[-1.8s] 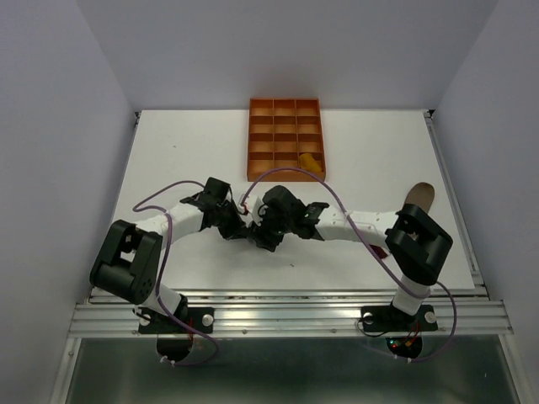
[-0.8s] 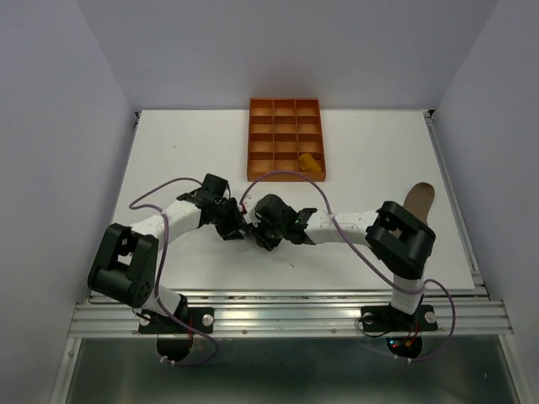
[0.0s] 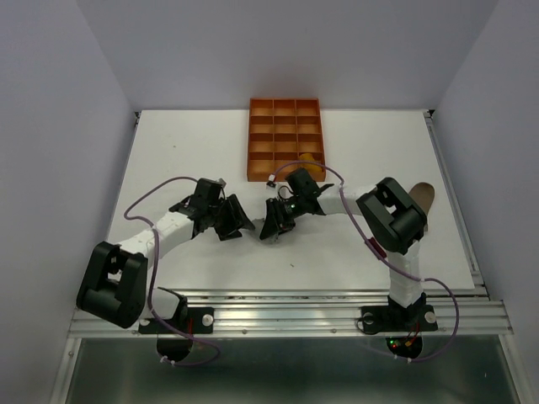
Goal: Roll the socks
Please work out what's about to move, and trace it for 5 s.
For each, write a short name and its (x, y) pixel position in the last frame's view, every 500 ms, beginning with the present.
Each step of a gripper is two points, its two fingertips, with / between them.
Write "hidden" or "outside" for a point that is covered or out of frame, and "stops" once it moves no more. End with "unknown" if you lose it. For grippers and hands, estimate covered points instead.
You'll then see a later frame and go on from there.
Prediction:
robot's left gripper: (242, 234)/(254, 227) (247, 234)/(258, 227) (259, 227)/(259, 227) (261, 227)/(261, 227) (261, 227)/(261, 227) (260, 228)/(260, 228) (260, 228)/(260, 228) (260, 226)/(260, 226) (260, 223)/(260, 223) (258, 220)/(258, 220) (257, 219)/(259, 219)
robot's right gripper: (262, 238)/(266, 238) (262, 239)/(266, 239) (263, 237)/(268, 238) (267, 221)/(277, 216) (262, 233)/(270, 221) (261, 235)/(268, 220) (260, 241)/(266, 226) (262, 237)/(269, 222) (263, 232)/(270, 219) (263, 228)/(269, 216) (266, 224)/(267, 223)

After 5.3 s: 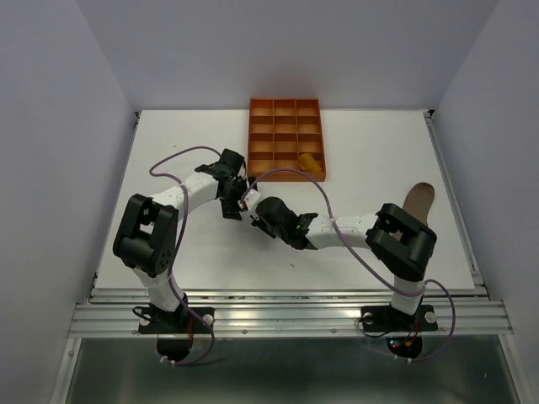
grey sock: hidden hidden (299, 184) (302, 164) (300, 157) hidden hidden hidden hidden hidden hidden
robot's left gripper: (244, 219)/(263, 213) (236, 202)/(258, 193) (239, 168)/(260, 161) (243, 161)/(255, 158) (247, 163)/(251, 162) stops
robot's right gripper: (270, 221)/(270, 219) (292, 204)/(294, 203) (303, 182)/(305, 181) (312, 155)/(314, 154) (305, 146)/(307, 145) (303, 147)/(305, 146) (303, 134)/(304, 132) (293, 143)/(294, 141) (286, 155)/(288, 153) (281, 158)/(283, 157) (279, 169)/(281, 168)

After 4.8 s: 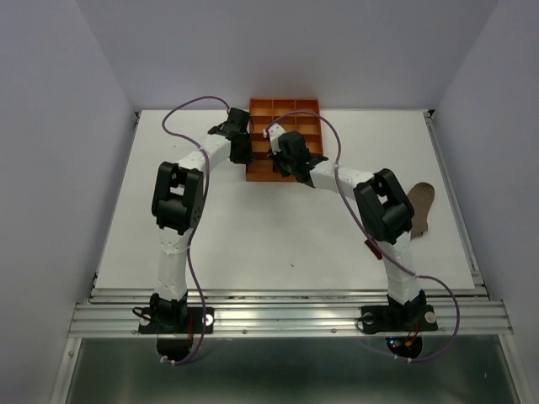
robot's left gripper: (248, 163)/(250, 162) (247, 162)/(249, 162) (247, 162)/(249, 162) (248, 162)/(249, 162) (248, 162)/(250, 162) (248, 163)/(250, 162) (248, 162)/(250, 162) (249, 163)/(250, 162) (249, 162)/(251, 162) (247, 161)/(253, 160) (238, 140)/(258, 135)
robot's right gripper: (278, 167)/(280, 166) (283, 166)/(285, 165) (284, 168)/(286, 167) (278, 169)/(289, 164) (285, 167)/(295, 163) (283, 162)/(294, 158) (280, 145)/(285, 144) (281, 155)/(284, 154) (279, 155)/(282, 154) (279, 146)/(297, 140) (306, 126)/(336, 126)

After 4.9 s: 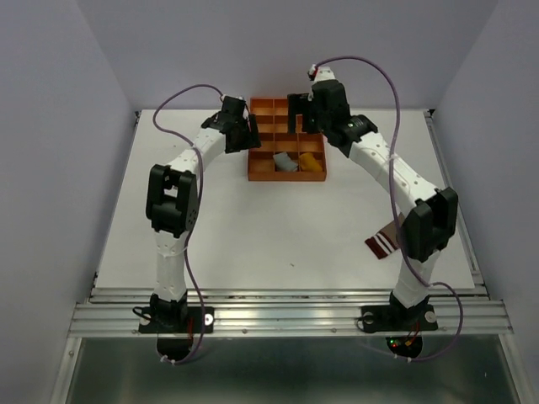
brown sock with striped cuff: (405, 221) (405, 221) (405, 221) (344, 212) (295, 226) (286, 230) stops
robot's left gripper: (240, 150)/(258, 146) (218, 150)/(242, 143) (218, 202)/(239, 193) (217, 207)/(239, 197) (215, 217)/(236, 205) (215, 218)/(236, 206) (214, 226)/(235, 214) (215, 227)/(236, 216) (216, 229)/(237, 217) (221, 235)/(242, 224) (226, 243)/(247, 233)
robot's right gripper: (292, 121)/(320, 118) (375, 179)/(401, 195) (362, 219)/(387, 233) (304, 224)/(330, 223) (252, 257)/(274, 243) (265, 264)/(285, 243) (275, 277)/(290, 253) (274, 275)/(282, 258) (272, 273)/(273, 271) (266, 270)/(267, 269) (268, 264)/(269, 264)

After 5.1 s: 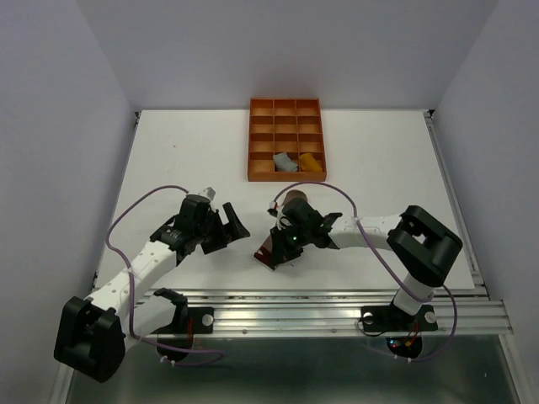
brown sock with striped cuff: (284, 231) (284, 229) (285, 229) (285, 229) (285, 229) (282, 234) (280, 238) (279, 241) (278, 241) (280, 237) (280, 237)
robot's left gripper: (227, 243)/(248, 234) (240, 252)/(260, 245) (251, 254)/(269, 247) (262, 254)/(268, 252) (267, 252)/(267, 252) (259, 259)/(259, 259) (257, 267)/(257, 267) (254, 271)/(254, 271) (253, 272)/(254, 271) (238, 245)/(256, 234) (231, 246)/(247, 235)
robot's right gripper: (270, 265)/(271, 265) (275, 261)/(276, 261) (275, 261)/(276, 262) (274, 261)/(275, 261) (271, 259)/(281, 255) (268, 269)/(276, 253) (263, 286)/(269, 267) (261, 284)/(266, 268) (261, 274)/(261, 272) (262, 265)/(263, 263) (269, 265)/(270, 264)

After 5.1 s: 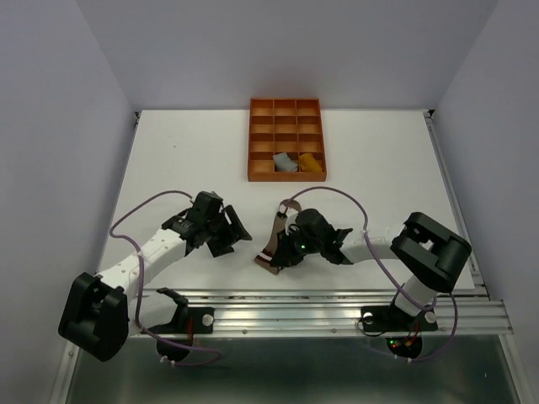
brown sock with striped cuff: (280, 237) (283, 235) (284, 234) (283, 234) (277, 235) (274, 239) (271, 242) stops
robot's left gripper: (234, 248)/(251, 237) (245, 256)/(263, 248) (257, 255)/(271, 249) (267, 253)/(268, 253) (259, 258)/(261, 258) (255, 266)/(256, 265) (255, 269)/(256, 269) (256, 270)/(257, 270) (256, 269)/(258, 269) (242, 247)/(251, 242) (233, 252)/(245, 244)
robot's right gripper: (271, 263)/(272, 262) (275, 258)/(276, 258) (275, 257)/(276, 257) (275, 257)/(277, 257) (271, 254)/(282, 245) (262, 274)/(270, 257) (255, 289)/(260, 270) (259, 286)/(264, 268) (265, 270)/(266, 268) (264, 264)/(265, 262) (264, 260)/(265, 258)

